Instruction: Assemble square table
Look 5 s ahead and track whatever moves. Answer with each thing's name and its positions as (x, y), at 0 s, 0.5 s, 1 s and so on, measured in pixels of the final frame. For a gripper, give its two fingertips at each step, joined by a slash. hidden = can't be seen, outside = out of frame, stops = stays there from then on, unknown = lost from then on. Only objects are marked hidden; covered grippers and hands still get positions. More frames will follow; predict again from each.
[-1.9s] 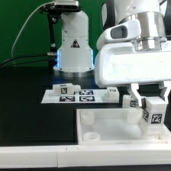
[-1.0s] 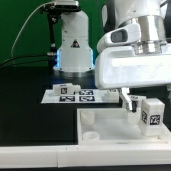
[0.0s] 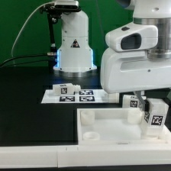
white tagged table leg: (154, 120) (152, 120) (150, 120) (151, 120) (151, 120) (151, 120) (151, 121) (151, 122) stops
gripper: (147, 110)/(164, 108) (146, 107)/(162, 109) (148, 107)/(158, 112) (143, 109)/(168, 115) (139, 110)/outside (138, 113)/(166, 110) (143, 112)/(159, 113) (144, 109)/(154, 114) (144, 108)/(162, 117) (139, 109)/outside (136, 114)/outside

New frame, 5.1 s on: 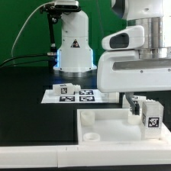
gripper: (139, 114)/(169, 113) (143, 113)/(158, 115) (148, 110)/(155, 116) (142, 111)/outside (137, 113)/outside (141, 114)/(166, 112) (146, 112)/(161, 114) (151, 111)/(159, 115) (146, 110)/(163, 118) (136, 111)/(169, 115) (137, 114)/outside

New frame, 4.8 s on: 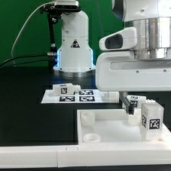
white tagged table leg: (152, 124) (151, 124) (143, 123) (138, 123) stops
white square tabletop: (121, 129) (121, 129) (112, 127) (109, 127) stops
gripper: (136, 113)/outside (144, 113)/(161, 114) (140, 112)/(154, 115) (135, 112)/(148, 116) (136, 98)/(168, 104) (137, 97)/(169, 102) (138, 87)/(165, 93) (132, 84)/(151, 91) (136, 82)/(155, 89) (140, 89)/(149, 97) (135, 91)/(140, 99)

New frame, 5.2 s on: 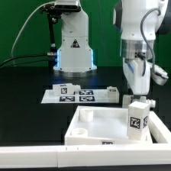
white tagged table leg: (138, 102) (138, 102) (139, 91) (138, 89) (135, 90) (134, 91) (131, 91) (129, 90) (115, 89) (90, 90) (50, 99)
gripper: (132, 95)/(136, 104) (132, 99)/(135, 105) (135, 92)/(138, 94) (135, 90)/(137, 93) (131, 91)/(136, 93) (128, 91)/(136, 93) (128, 91)/(136, 93) (128, 91)/(136, 93) (97, 89)/(107, 90) (91, 90)/(101, 91) (46, 101)/(56, 103)

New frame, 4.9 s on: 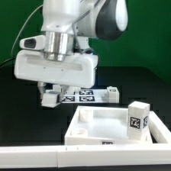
white tagged table leg: (52, 99) (46, 101) (36, 102) (47, 103) (51, 105) (51, 105) (51, 105) (51, 105) (51, 105) (54, 99) (64, 84)
gripper: (46, 100)/(56, 102) (38, 102)/(48, 103) (30, 103)/(39, 105) (39, 104)/(51, 106) (39, 97)/(63, 98) (37, 96)/(61, 98) (37, 102)/(61, 101) (40, 103)/(63, 104) (39, 102)/(60, 106) (47, 101)/(57, 102) (56, 82)/(67, 82)

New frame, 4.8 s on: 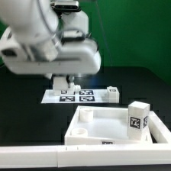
white tagged table leg: (61, 83) (68, 85) (68, 88) (68, 93) (70, 100) (75, 100) (78, 100) (79, 106) (80, 116) (81, 118) (81, 118)
gripper: (55, 83)/(67, 83) (62, 82)/(74, 81) (60, 79)/(74, 78) (61, 79)/(77, 79) (64, 88)/(79, 89) (68, 88)/(83, 88) (69, 88)/(85, 87) (72, 94)/(87, 94) (74, 102)/(88, 103) (74, 106)/(89, 106) (71, 103)/(104, 102)

